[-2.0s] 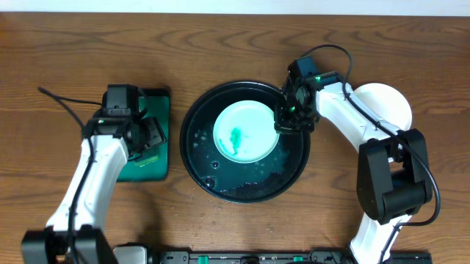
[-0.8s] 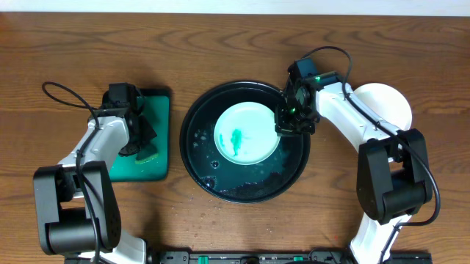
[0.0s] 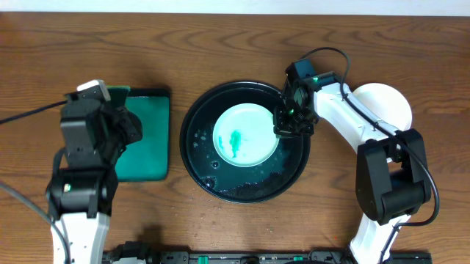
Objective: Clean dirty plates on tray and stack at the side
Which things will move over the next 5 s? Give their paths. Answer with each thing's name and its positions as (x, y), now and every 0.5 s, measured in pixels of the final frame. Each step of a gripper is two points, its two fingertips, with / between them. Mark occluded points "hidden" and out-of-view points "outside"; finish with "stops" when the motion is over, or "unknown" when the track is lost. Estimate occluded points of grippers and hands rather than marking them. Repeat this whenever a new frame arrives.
pale green plate: (246, 135) (246, 135) (246, 135) (246, 135) (246, 135) (246, 135) (240, 139) (234, 143) stops
green sponge: (117, 100) (117, 101) (118, 102) (118, 103) (118, 103) (120, 103) (150, 117) (187, 133) (210, 147) (211, 150) (229, 151)
robot's left gripper: (118, 111)/(120, 110) (116, 113)/(118, 112) (119, 114)/(121, 113) (120, 114)/(122, 113) (120, 114)/(122, 113) (120, 114)/(122, 114) (133, 124)/(135, 123) (175, 134)/(177, 134) (204, 146)/(205, 145) (207, 140)/(209, 140) (236, 150)/(237, 150)
robot's right gripper: (278, 136)/(278, 136) (278, 136)/(278, 136) (278, 136)/(278, 136) (278, 136)/(278, 136) (278, 136)/(278, 136) (278, 137)/(278, 137) (269, 141)/(269, 141) (263, 145)/(263, 145) stops

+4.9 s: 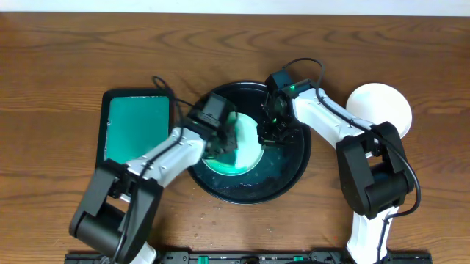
green sponge: (225, 153) (246, 145) (223, 144) (209, 149) (226, 166) (247, 155) (244, 155) (224, 153) (191, 150) (159, 146) (148, 151)
robot's left gripper: (229, 147)/(231, 147) (250, 142)/(251, 141) (214, 137)/(215, 136) (197, 146)/(198, 145) (229, 157)/(231, 157) (248, 147)/(250, 146) (246, 146)/(247, 146) (216, 148)/(218, 148) (198, 133)/(200, 133) (141, 128)/(142, 127) (132, 146)/(148, 135)

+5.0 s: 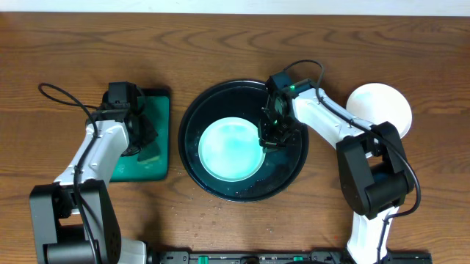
pale green plate: (232, 149) (230, 148) (227, 147) (225, 146) (225, 146) (229, 139) (247, 128) (246, 128) (244, 127) (239, 126) (225, 133)
green sponge: (148, 151) (148, 151) (140, 137) stops
robot's left gripper: (132, 146)/(148, 135) (132, 130)/(155, 113) (136, 153)/(163, 142) (137, 158)/(164, 146) (137, 162)/(165, 150) (137, 164)/(165, 152) stops
robot's right gripper: (264, 152)/(264, 152) (262, 148)/(262, 148) (255, 142)/(259, 142) (252, 140)/(255, 140) (254, 141)/(254, 141) (263, 136)/(263, 136) (278, 126)/(281, 128) (265, 120)/(282, 122) (261, 122)/(275, 122) (267, 122)/(267, 122) (255, 136)/(255, 136)

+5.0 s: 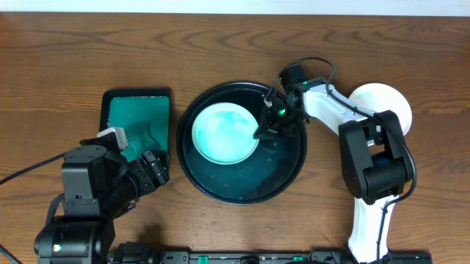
pale green plate: (225, 133) (225, 119) (243, 108) (271, 122) (286, 142) (257, 106) (251, 103) (263, 101) (275, 99) (273, 102) (267, 107)
robot's right gripper: (255, 136)/(255, 136) (255, 123)/(255, 123) (270, 102)/(270, 102) (314, 124)/(314, 124) (323, 143)/(323, 143) (282, 98)/(282, 98) (283, 90)/(283, 90) (280, 88)/(280, 88) (279, 84)/(279, 84) (270, 88)/(270, 88) (278, 89)/(278, 89)

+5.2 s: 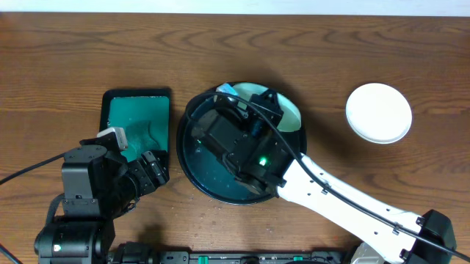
pale green plate: (264, 109) (276, 113) (270, 110) (261, 120) (252, 130) (263, 123) (291, 112) (322, 101) (353, 90) (392, 111) (380, 113)
robot's right gripper: (272, 92)/(272, 92) (283, 96)/(283, 96) (283, 96)/(283, 96) (271, 117)/(271, 117) (268, 119)/(268, 119) (287, 107)/(287, 107) (277, 115)/(277, 115) (304, 100)/(304, 100) (399, 102)/(399, 102) (424, 127)/(424, 127) (413, 123)/(418, 129)

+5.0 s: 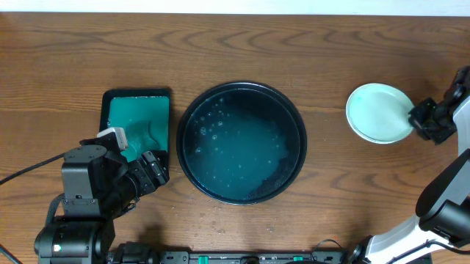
robot's right gripper: (413, 123)/(418, 129) (377, 100)/(387, 107) (358, 82)/(373, 82) (365, 145)/(379, 140) (367, 226)/(419, 213) (367, 231)/(418, 224) (364, 219)/(417, 207) (347, 191)/(396, 177) (332, 164)/(376, 149) (326, 155)/(366, 141) (323, 154)/(361, 142)

